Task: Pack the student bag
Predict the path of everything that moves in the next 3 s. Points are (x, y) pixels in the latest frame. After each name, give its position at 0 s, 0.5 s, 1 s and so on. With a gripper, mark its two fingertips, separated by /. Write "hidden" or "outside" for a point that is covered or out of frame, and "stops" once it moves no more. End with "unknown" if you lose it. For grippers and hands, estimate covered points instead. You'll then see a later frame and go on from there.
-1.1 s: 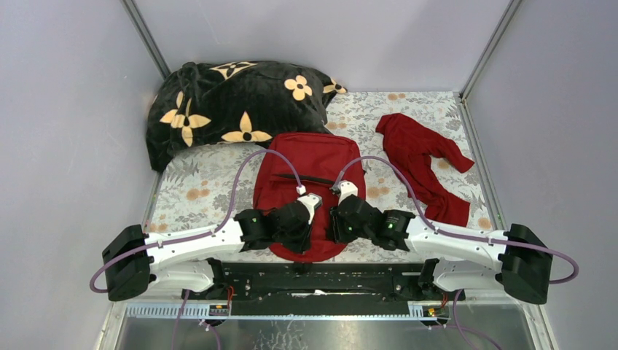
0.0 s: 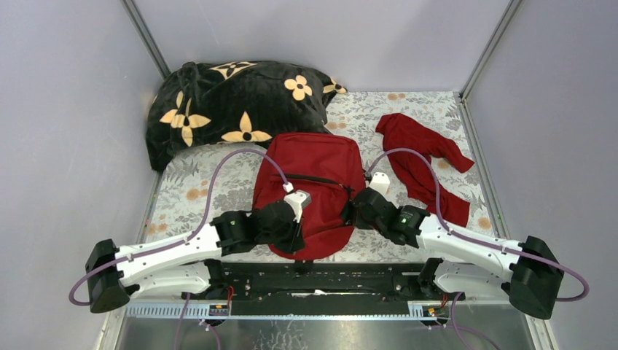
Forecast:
robot's left gripper: (304, 246)/(304, 246) (301, 243)/(301, 243) (300, 245)/(300, 245) (293, 248)/(293, 248) (288, 248)/(291, 250) (268, 181)/(298, 186) (218, 182)/(246, 170)
robot's right gripper: (354, 215)/(354, 215) (350, 190)/(350, 190) (356, 201)/(356, 201) (358, 198)/(358, 198) (374, 182)/(374, 182) (389, 142)/(418, 149) (399, 175)/(427, 185)

